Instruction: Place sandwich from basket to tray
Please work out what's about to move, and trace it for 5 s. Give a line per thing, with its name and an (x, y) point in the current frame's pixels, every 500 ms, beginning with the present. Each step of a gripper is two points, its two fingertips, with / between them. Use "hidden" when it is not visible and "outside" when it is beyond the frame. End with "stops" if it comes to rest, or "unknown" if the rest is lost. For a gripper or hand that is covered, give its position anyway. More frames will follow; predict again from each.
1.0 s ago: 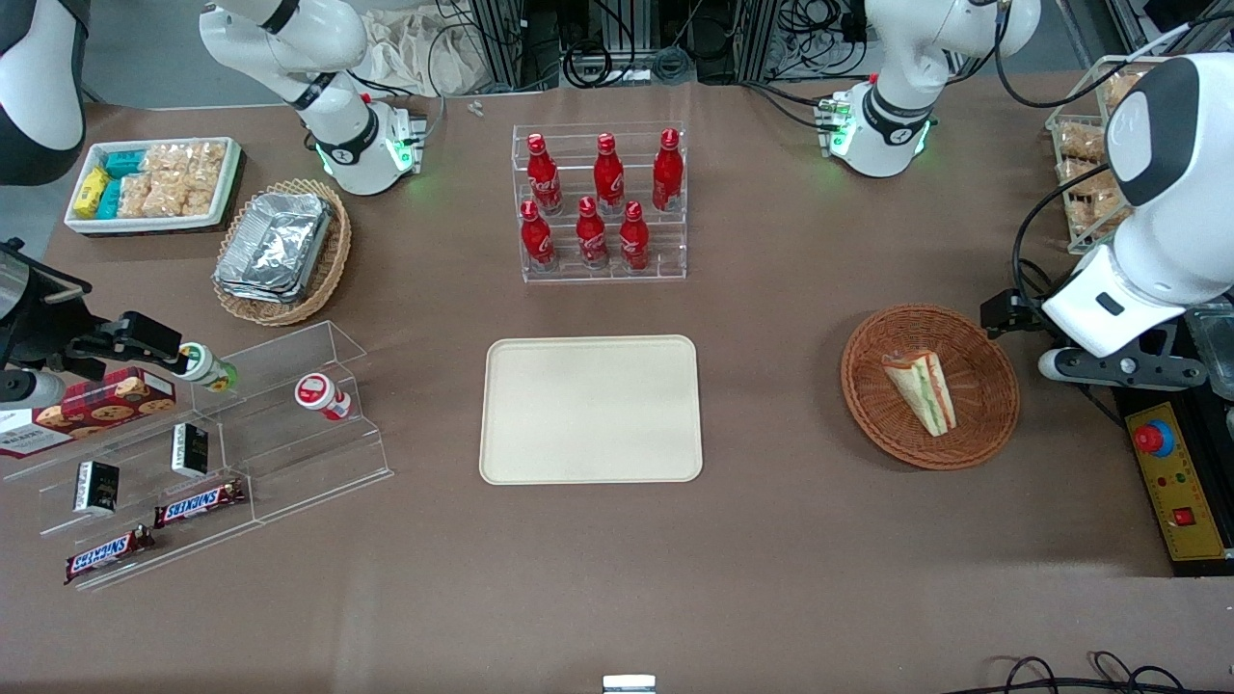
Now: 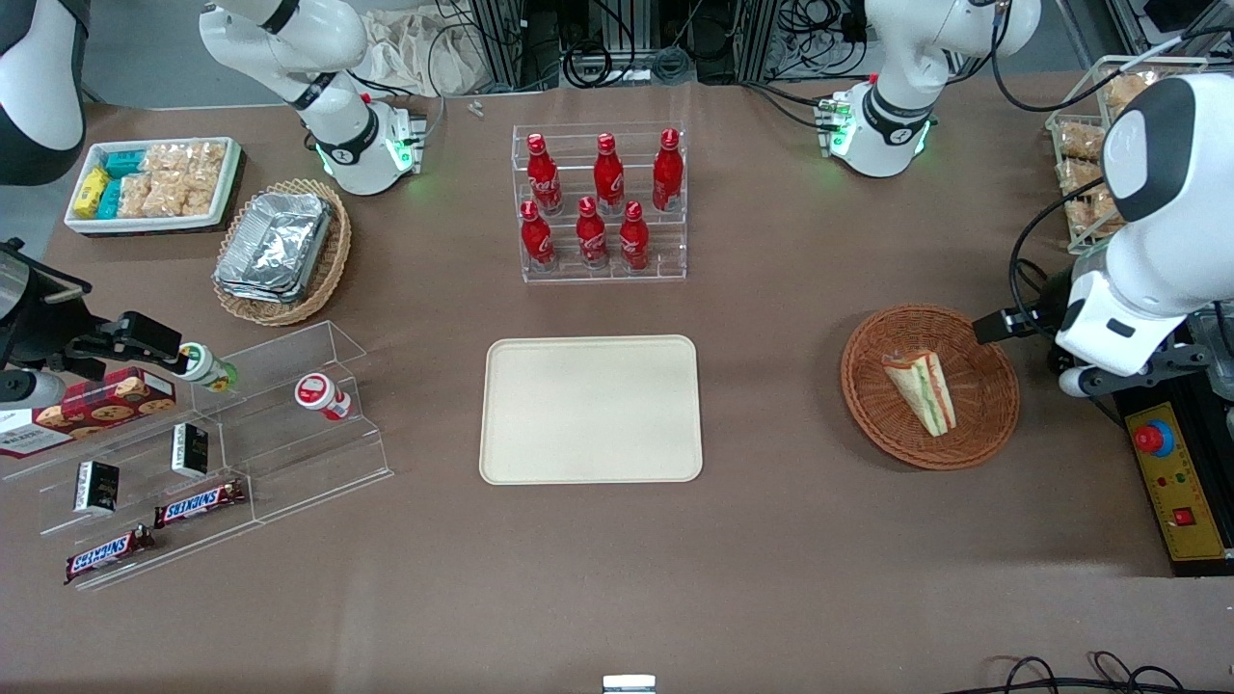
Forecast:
wrapped triangular sandwich: (922, 391) (922, 391) (922, 391) (922, 391) (922, 391) (922, 391) (925, 391) (894, 373) (860, 353) (809, 346) (709, 383)
gripper: (981, 340)/(1048, 322) (959, 372)/(1009, 337) (921, 382)/(961, 347) (914, 381)/(952, 347) (910, 387)/(946, 353) (907, 386)/(939, 355) (916, 380)/(927, 369) (930, 356)/(939, 349) (968, 325)/(985, 321) (791, 300)/(811, 299) (691, 351)/(707, 348)

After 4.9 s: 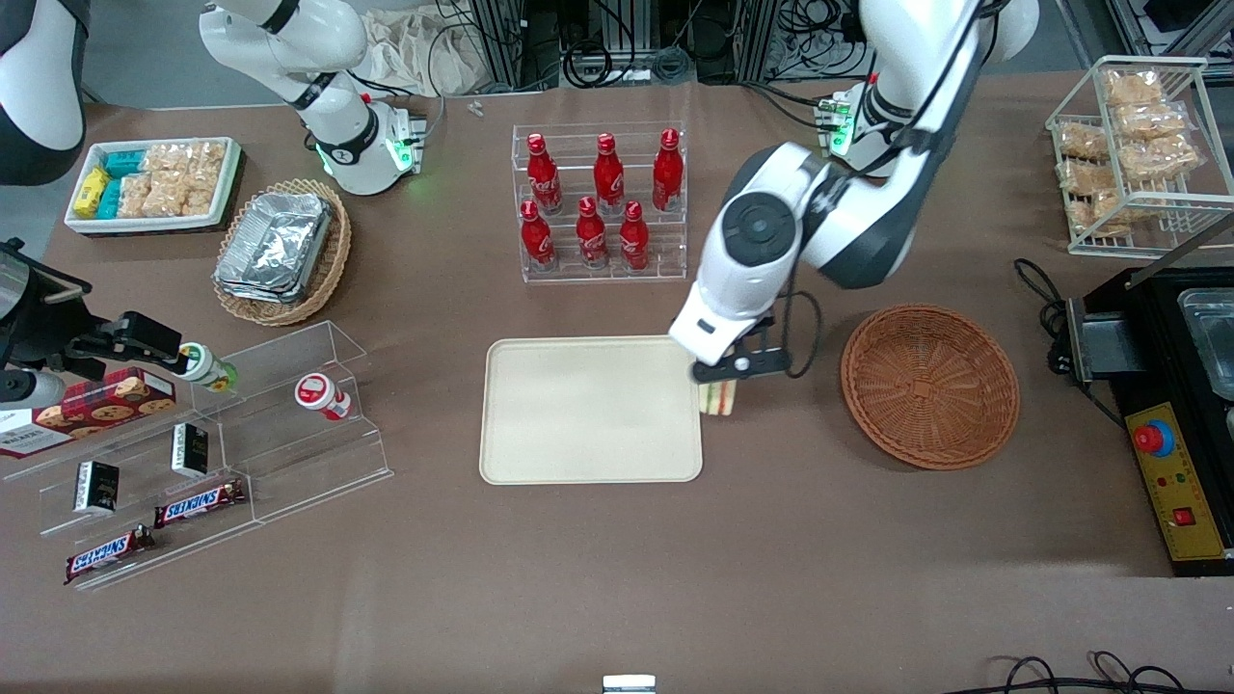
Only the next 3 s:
wrapped triangular sandwich: (717, 378) (675, 405) (665, 411) stops
gripper: (708, 344)/(726, 341) (664, 378)/(680, 376) (652, 393)/(677, 390) (637, 402)/(690, 394) (732, 358)/(797, 348) (874, 298)/(945, 295) (997, 304)/(1070, 297)

